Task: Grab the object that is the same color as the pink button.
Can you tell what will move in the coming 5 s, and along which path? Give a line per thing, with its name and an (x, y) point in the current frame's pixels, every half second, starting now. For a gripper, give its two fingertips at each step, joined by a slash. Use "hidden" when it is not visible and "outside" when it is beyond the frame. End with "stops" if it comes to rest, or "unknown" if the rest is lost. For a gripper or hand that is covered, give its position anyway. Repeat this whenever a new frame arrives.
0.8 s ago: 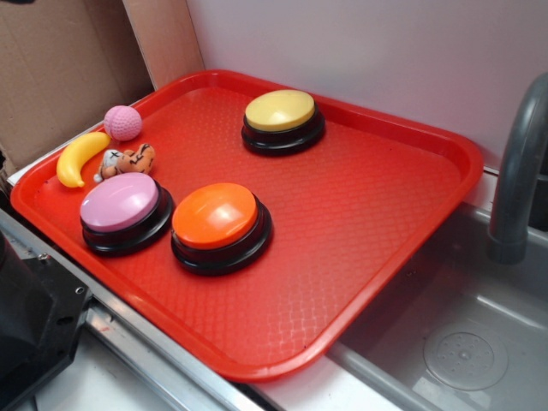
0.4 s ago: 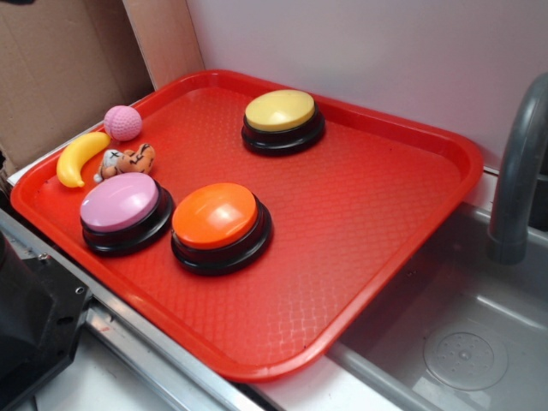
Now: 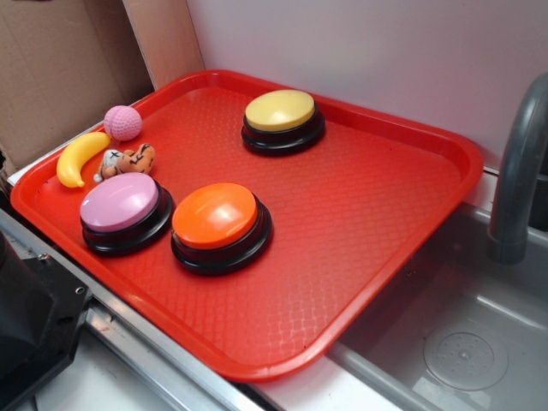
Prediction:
pink textured ball: (122, 123) (122, 123) (122, 123) (122, 123) (122, 123) (122, 123) (122, 123) (125, 113) (130, 97) (134, 81) (137, 72)
robot's right gripper: outside/(48, 2) (27, 16)/(85, 15) (52, 45)/(114, 43) (77, 83)/(138, 78) (90, 118)/(145, 110) (101, 127)/(154, 118) (109, 127)/(149, 121) (110, 124)/(142, 120) (110, 88)/(144, 86) (127, 67)/(161, 67) (138, 79)/(169, 84)

